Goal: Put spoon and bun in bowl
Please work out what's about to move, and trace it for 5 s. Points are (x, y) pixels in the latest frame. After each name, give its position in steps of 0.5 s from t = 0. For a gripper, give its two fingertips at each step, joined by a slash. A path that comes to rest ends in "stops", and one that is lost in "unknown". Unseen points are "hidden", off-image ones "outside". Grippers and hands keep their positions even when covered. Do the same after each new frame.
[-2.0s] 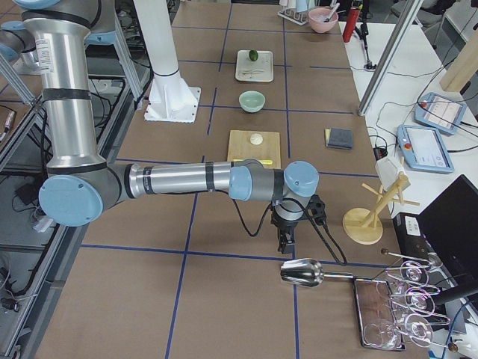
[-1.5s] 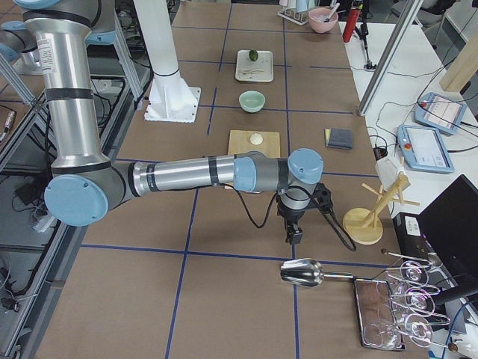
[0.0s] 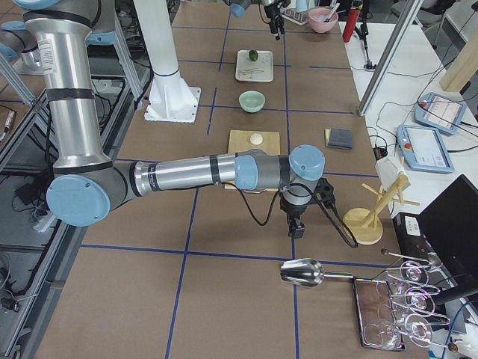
white spoon: (252, 71) (252, 71) (252, 71) (252, 71) (253, 71) (253, 72) (254, 73) (255, 85) (256, 92) (256, 96) (256, 97)
robot's left gripper: (284, 35)/(279, 40) (266, 56)/(266, 62) (260, 66)/(262, 72) (257, 69)/(259, 75) (258, 72)/(258, 74) (259, 71)/(259, 72) (264, 74)/(265, 75) (266, 84)/(268, 85) (261, 91)/(263, 92) (258, 88)/(263, 93) (264, 64)/(263, 72)
robot's right gripper: (283, 210)/(291, 234) (284, 209)/(292, 234) (284, 210)/(292, 235) (284, 210)/(292, 235) (284, 210)/(292, 235) (285, 210)/(293, 234) (284, 210)/(293, 235) (284, 210)/(292, 235) (284, 210)/(292, 235) (284, 210)/(293, 235) (292, 205)/(302, 228)

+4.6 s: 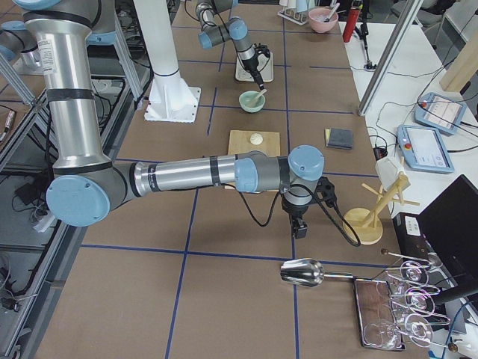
round white bun: (256, 138) hidden hidden hidden (256, 138) (256, 138) (256, 138) (256, 138) (255, 130) (254, 116) (253, 102)
robot's left gripper: (257, 83)/(261, 90) (272, 55)/(269, 64) (296, 12)/(289, 20) outside outside stops
robot's right gripper: (286, 209)/(295, 234) (294, 202)/(305, 225) (303, 185)/(317, 206) (306, 149)/(318, 168) (289, 116)/(296, 134) (266, 114)/(270, 128) (258, 126)/(262, 137) (258, 131)/(261, 141) (258, 134)/(260, 141) (258, 133)/(259, 135) (256, 103)/(256, 104)

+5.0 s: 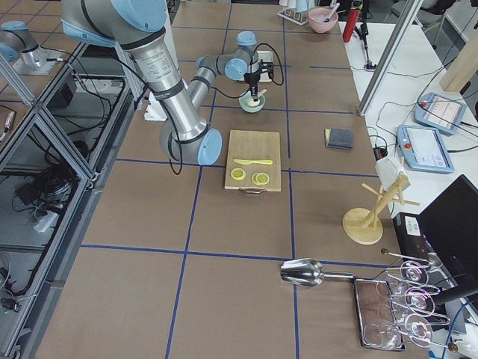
robot's right gripper: (256, 101)/(256, 102) (250, 98)/(249, 99) (252, 99)/(252, 104) (265, 92)/(266, 104) (299, 128)/(307, 142) (300, 185)/(312, 205) (274, 230)/(279, 256) (265, 234)/(269, 260) stops

